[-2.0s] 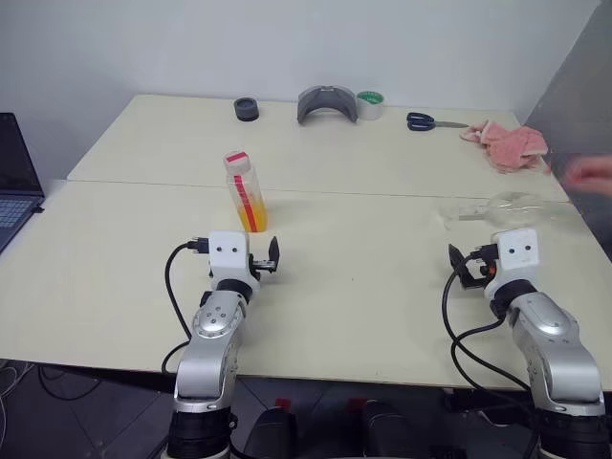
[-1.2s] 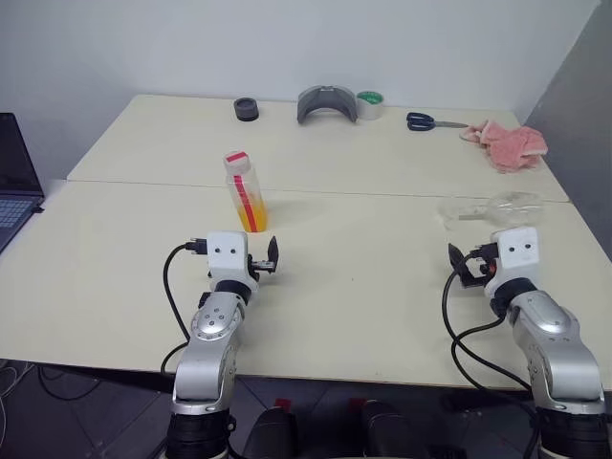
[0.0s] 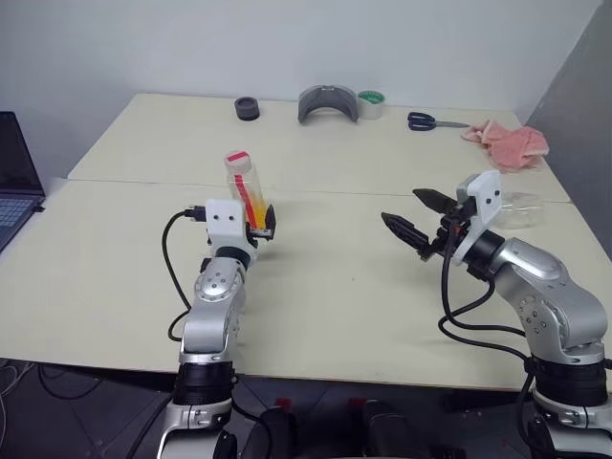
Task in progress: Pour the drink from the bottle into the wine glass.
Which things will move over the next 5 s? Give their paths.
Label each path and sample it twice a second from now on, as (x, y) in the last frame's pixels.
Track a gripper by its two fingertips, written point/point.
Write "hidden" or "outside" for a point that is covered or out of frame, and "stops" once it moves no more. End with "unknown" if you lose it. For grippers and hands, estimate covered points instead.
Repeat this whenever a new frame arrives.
clear bottle of orange drink: (247, 197) (247, 197) (247, 197) (247, 197) (247, 197) (249, 197) (247, 197) (248, 190) (271, 189) (300, 197) (328, 206)
white bottle cap with red stripe: (237, 161) (237, 161) (237, 161) (237, 161) (237, 161) (241, 161) (239, 161) (239, 152) (264, 150) (297, 157) (329, 164)
left gripper: (216, 204)/(271, 203) (216, 192)/(271, 191) (215, 176)/(270, 176) (215, 172)/(270, 171) (216, 169)/(270, 168) (225, 168)/(264, 167) (225, 168)/(259, 167) (225, 160)/(260, 159) (249, 159)/(284, 160) (282, 167)/(315, 172) (315, 176)/(346, 185)
right gripper: (381, 212)/(412, 190) (381, 211)/(413, 188) (381, 209)/(413, 186) (381, 208)/(415, 184) (384, 208)/(418, 185) (387, 207)/(420, 186) (386, 205)/(421, 184) (381, 204)/(415, 181) (365, 196)/(399, 173) (344, 181)/(378, 160) (323, 165)/(358, 147)

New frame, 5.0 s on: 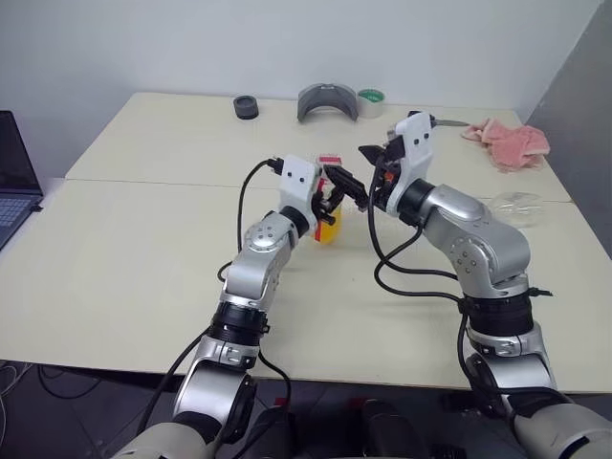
clear bottle of orange drink: (328, 206) (329, 200) (330, 200) (329, 200) (330, 200) (334, 202) (344, 207) (347, 216) stops
white bottle cap with red stripe: (329, 164) (331, 159) (332, 159) (332, 158) (333, 158) (336, 159) (348, 164) (353, 174) (354, 175) (355, 175) (350, 172)
left gripper: (315, 176)/(346, 185) (316, 170)/(347, 180) (318, 170)/(348, 180) (317, 170)/(347, 180) (318, 171)/(349, 181) (323, 172)/(353, 184) (338, 175)/(366, 193) (350, 181)/(376, 199) stops
right gripper: (323, 165)/(358, 147) (314, 162)/(346, 146) (311, 161)/(338, 149) (312, 156)/(335, 148) (309, 155)/(335, 145) (312, 155)/(345, 141) (333, 166)/(365, 147) (349, 175)/(378, 152) (339, 173)/(369, 153) (329, 169)/(356, 154) (323, 167)/(338, 153)

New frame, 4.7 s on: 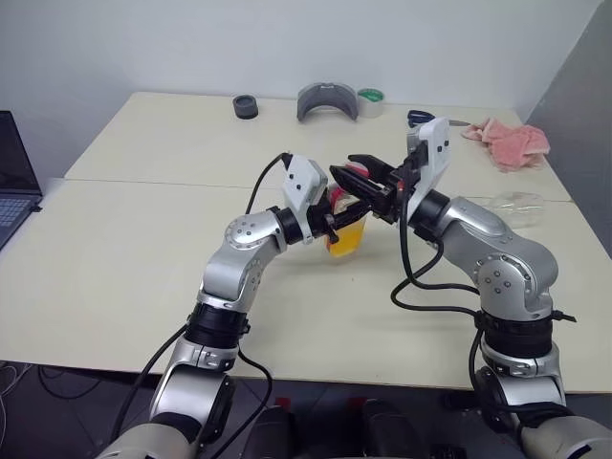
clear bottle of orange drink: (348, 216) (343, 218) (338, 219) (335, 219) (333, 209) (341, 204) (339, 205) (335, 208) (333, 212) (340, 216) (341, 205)
white bottle cap with red stripe: (355, 175) (348, 171) (340, 166) (337, 169) (336, 166) (345, 161) (344, 161) (336, 159) (332, 160) (343, 166) (345, 159)
left gripper: (351, 182)/(377, 201) (351, 182)/(374, 202) (350, 183)/(372, 203) (346, 183)/(369, 203) (337, 176)/(362, 194) (344, 173)/(369, 191) (342, 173)/(368, 191) (344, 175)/(368, 193) (347, 177)/(369, 197) (354, 182)/(376, 202) (351, 174)/(375, 193)
right gripper: (329, 166)/(347, 157) (319, 168)/(332, 150) (310, 169)/(318, 144) (320, 172)/(336, 143) (329, 166)/(363, 143) (319, 157)/(352, 141) (321, 154)/(342, 143) (315, 158)/(326, 141) (317, 167)/(323, 142) (342, 181)/(359, 147) (321, 151)/(360, 129)

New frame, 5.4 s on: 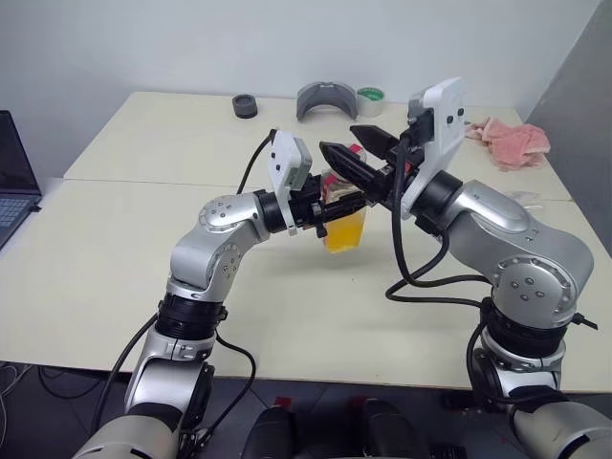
white bottle cap with red stripe: (348, 158) (349, 158) (348, 160) (347, 160) (348, 158) (347, 150) (348, 149) (348, 150) (349, 151) (349, 149) (353, 135)
left gripper: (354, 174)/(378, 193) (356, 175)/(379, 194) (360, 179)/(382, 199) (359, 181)/(382, 200) (358, 175)/(381, 194) (356, 167)/(381, 186) (356, 167)/(381, 186) (356, 167)/(381, 186) (356, 167)/(381, 186) (355, 166)/(380, 185) (355, 163)/(379, 181)
right gripper: (318, 143)/(349, 127) (319, 146)/(339, 131) (315, 157)/(325, 135) (313, 169)/(322, 139) (333, 174)/(357, 136) (313, 155)/(353, 121) (316, 146)/(358, 115) (320, 151)/(359, 120) (324, 155)/(359, 124) (316, 145)/(349, 118) (325, 119)/(344, 105)

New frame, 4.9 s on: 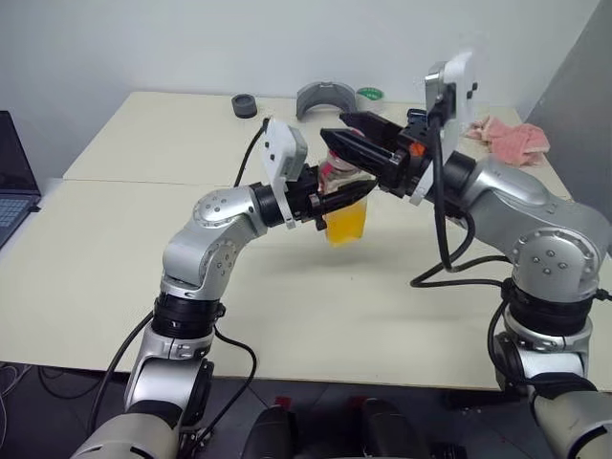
clear bottle of orange drink: (345, 194) (348, 191) (345, 194) (350, 196) (349, 195) (295, 171) (236, 175) (219, 187) (217, 192) (220, 191) (216, 194)
white bottle cap with red stripe: (348, 144) (371, 98) (439, 168) (459, 257) (456, 271) stops
left gripper: (354, 163)/(379, 181) (358, 164)/(382, 181) (355, 167)/(380, 186) (360, 168)/(384, 186) (359, 168)/(384, 186) (288, 143)/(320, 153) (214, 149)/(249, 149) (191, 170)/(234, 169) (185, 188)/(240, 187) (233, 225)/(281, 235) (301, 213)/(338, 242)
right gripper: (319, 130)/(338, 116) (346, 73)/(366, 63) (415, 155)/(436, 145) (443, 244)/(467, 241) (430, 222)/(470, 207) (376, 206)/(402, 165) (340, 220)/(358, 177) (333, 220)/(353, 178) (334, 220)/(354, 179) (386, 207)/(416, 193) (446, 205)/(463, 221)

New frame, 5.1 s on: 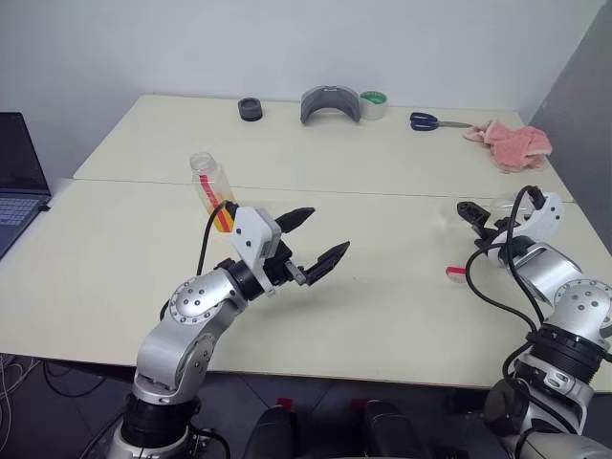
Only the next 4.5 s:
clear bottle of orange drink: (214, 194) (214, 194) (212, 196) (208, 198) (207, 198) (202, 199) (206, 199) (207, 201) (198, 203) (196, 203)
white bottle cap with red stripe: (457, 273) (457, 273) (455, 271) (450, 271) (450, 271) hidden (450, 271) (447, 272) (441, 269) (440, 269)
clear wine glass: (500, 210) (499, 209) (496, 210) (489, 207) (463, 181) (373, 135) (339, 177) (351, 196) (334, 194) (314, 192)
left gripper: (316, 208)/(350, 241) (329, 207)/(361, 242) (333, 213)/(361, 248) (331, 211)/(360, 247) (318, 222)/(347, 254) (265, 251)/(301, 271) (242, 259)/(282, 276) (243, 261)/(285, 278) (235, 265)/(277, 280) (225, 264)/(269, 277)
right gripper: (459, 205)/(471, 228) (470, 201)/(475, 223) (469, 191)/(472, 216) (464, 192)/(468, 213) (444, 187)/(448, 193) (365, 157)/(374, 155) (334, 195)/(345, 193) (341, 212)/(352, 211) (327, 211)/(337, 209) (302, 213)/(320, 207)

